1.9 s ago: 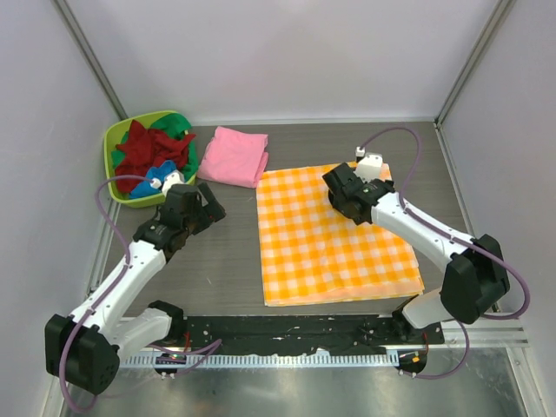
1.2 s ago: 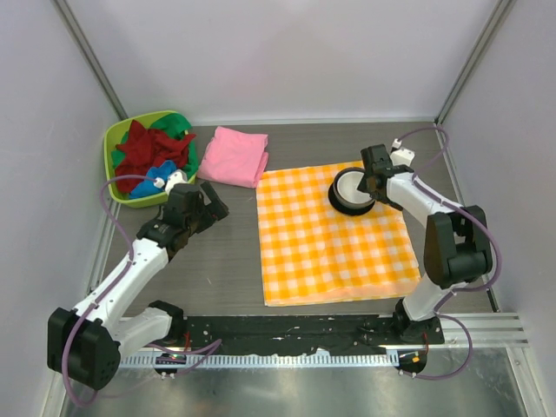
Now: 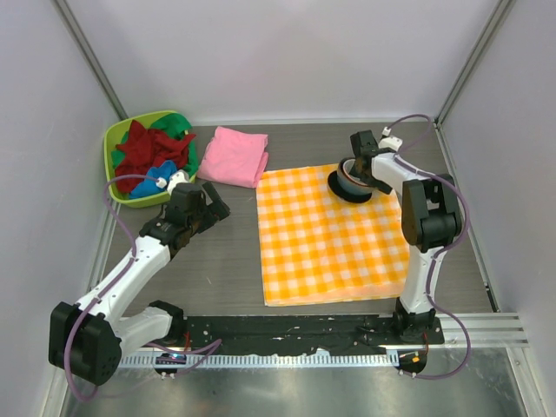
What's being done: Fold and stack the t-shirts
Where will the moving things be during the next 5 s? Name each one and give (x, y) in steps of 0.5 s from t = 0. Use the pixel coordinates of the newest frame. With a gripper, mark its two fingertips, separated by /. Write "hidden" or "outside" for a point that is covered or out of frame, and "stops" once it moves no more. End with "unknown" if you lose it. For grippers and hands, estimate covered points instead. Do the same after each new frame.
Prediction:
orange checkered cloth: (334, 235) (334, 235) (334, 235) (334, 235) (334, 235) (333, 234) (338, 224) (351, 205) (362, 190) (373, 179) (383, 168)
robot's left gripper: (202, 223)/(228, 208) (202, 223)/(228, 208) (202, 224)/(227, 209) (201, 223)/(227, 208) (200, 224)/(225, 209) (200, 224)/(225, 209) (201, 226)/(226, 211) (205, 228)/(231, 214) (213, 229)/(239, 216) (217, 229)/(242, 214) (219, 228)/(243, 213)
robot's right gripper: (365, 178)/(389, 191) (367, 184)/(391, 197) (349, 191)/(375, 200) (336, 150)/(369, 159) (320, 207)/(350, 209) (319, 222)/(348, 225) (329, 209)/(355, 217) (345, 191)/(369, 202) (366, 171)/(390, 182) (378, 156)/(401, 165) (382, 150)/(405, 161)

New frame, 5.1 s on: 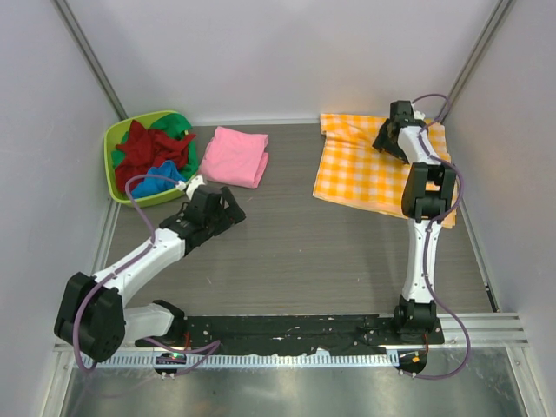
blue t-shirt: (154, 178) (154, 178) (156, 178) (156, 178) (156, 178) (155, 161) (168, 134) (226, 183) (280, 248) (277, 249) (274, 253)
green t-shirt: (161, 146) (161, 146) (161, 146) (161, 146) (161, 146) (159, 140) (154, 132) stops
red t-shirt: (149, 154) (149, 154) (149, 154) (149, 154) (149, 154) (144, 143) (140, 123) (150, 127) stops
robot's left gripper: (219, 227)/(243, 213) (200, 192)/(229, 177) (161, 161)/(187, 143) (156, 168)/(174, 154) (163, 168)/(163, 168) (156, 157)/(157, 157) (126, 24)/(126, 24) (278, 141)/(278, 141) (340, 218)/(360, 223) (325, 184)/(353, 188) (231, 167)/(258, 156)
robot's right gripper: (382, 151)/(405, 162) (344, 111)/(374, 121) (279, 207)/(310, 203) (282, 229)/(312, 223) (280, 228)/(309, 222) (279, 233)/(308, 228) (283, 235)/(312, 230) (297, 227)/(328, 226) (336, 243)/(370, 243) (340, 218)/(377, 220) (333, 188)/(370, 192)

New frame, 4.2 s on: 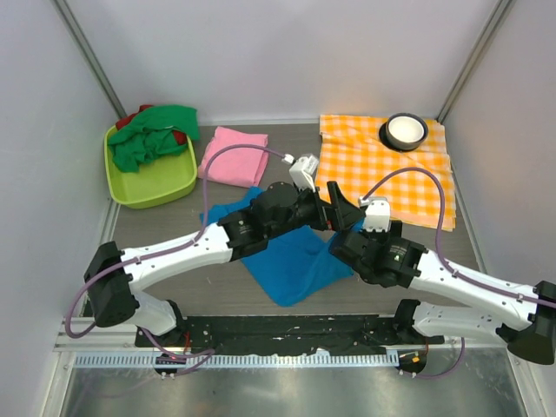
folded pink t-shirt: (234, 157) (234, 157) (234, 157) (234, 157) (234, 157) (232, 156) (222, 149) (213, 142) stops
robot's left gripper: (340, 212)/(366, 216) (263, 162)/(293, 155) (235, 166)/(261, 155) (245, 140)/(268, 128) (232, 159)/(255, 148) (228, 167)/(252, 157) (210, 153)/(228, 136) (208, 155)/(226, 139) (219, 198)/(242, 181) (194, 230)/(218, 212) (200, 228)/(217, 217)
robot's right gripper: (347, 240)/(382, 241) (348, 203)/(387, 207) (325, 181)/(359, 185) (321, 190)/(352, 193) (319, 196)/(349, 199) (315, 199)/(345, 203) (310, 203)/(338, 206) (310, 206)/(339, 209) (312, 219)/(343, 219) (309, 229)/(341, 226) (311, 232)/(343, 229)

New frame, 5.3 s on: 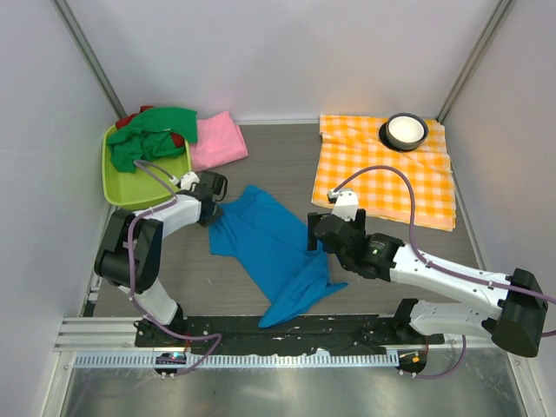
blue t-shirt: (275, 251) (275, 254) (255, 254) (254, 251) (253, 250) (254, 251) (230, 229) (247, 221) (301, 234) (306, 235) (306, 235)
robot's left gripper: (208, 220)/(211, 218) (208, 207)/(208, 207) (199, 205)/(199, 205) (193, 214)/(193, 214) (190, 220)/(190, 219) (189, 222)/(189, 221) (169, 164)/(169, 164) (138, 140)/(138, 140) (239, 172)/(267, 162) (210, 189)/(236, 171) (240, 241)/(260, 226)
robot's right gripper: (312, 233)/(344, 230) (310, 239)/(341, 235) (282, 287)/(308, 268) (254, 315)/(279, 292) (247, 313)/(268, 294) (272, 307)/(272, 306) (286, 223)/(286, 223) (333, 192)/(333, 192) (361, 176)/(395, 187) (307, 172)/(340, 173) (260, 165)/(288, 161)

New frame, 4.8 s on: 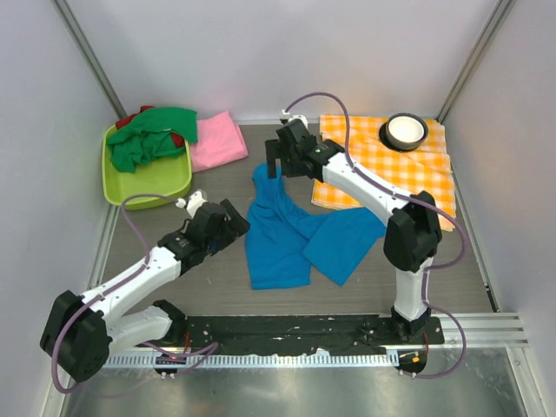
blue t-shirt: (306, 235) (306, 235) (306, 235) (306, 235) (289, 234) (268, 233) (281, 194) (282, 196) (292, 215) stops
robot's left gripper: (226, 239)/(248, 223) (227, 248)/(245, 233) (195, 255)/(215, 238) (192, 256)/(212, 239) (192, 256)/(212, 239) (196, 253)/(216, 237) (209, 251)/(230, 237) (227, 243)/(251, 232) (245, 227)/(270, 217) (281, 229)/(302, 222) (293, 219)/(293, 219)
robot's right gripper: (272, 172)/(301, 168) (262, 235)/(288, 222) (256, 281)/(280, 261) (251, 291)/(271, 273) (259, 277)/(259, 277) (246, 165)/(247, 165) (339, 143)/(339, 143) (324, 188)/(324, 188) (346, 228)/(346, 228) (348, 212)/(348, 212) (346, 217)/(346, 217)

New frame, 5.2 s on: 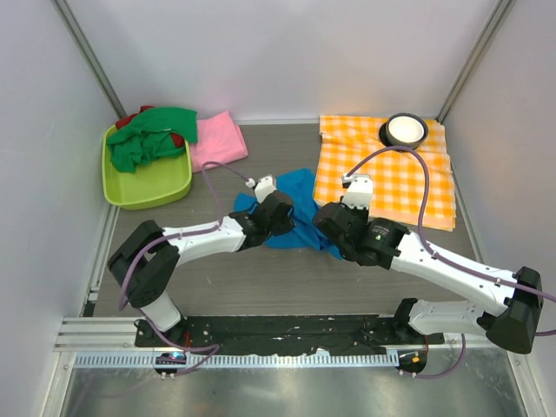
blue t-shirt: (291, 215) (295, 245) (295, 245) (295, 244) (296, 241) (298, 240) (307, 236) (308, 236) (308, 236) (306, 238) (301, 242)
robot's left gripper: (292, 222)/(292, 222) (281, 297)/(281, 297) (260, 257)/(283, 252) (245, 220)/(265, 213) (263, 223)/(280, 218) (270, 228)/(283, 224) (250, 235)/(271, 228) (259, 232)/(279, 227) (267, 230)/(276, 227) (256, 240)/(256, 240) (220, 265)/(226, 261)
robot's right gripper: (345, 217)/(346, 217) (349, 215)/(349, 215) (350, 213)/(350, 213) (348, 190)/(349, 190) (356, 182)/(356, 182) (355, 181)/(355, 181) (375, 180)/(375, 180) (376, 186)/(376, 186) (375, 188)/(375, 188) (376, 188)/(376, 188) (378, 191)/(379, 191)

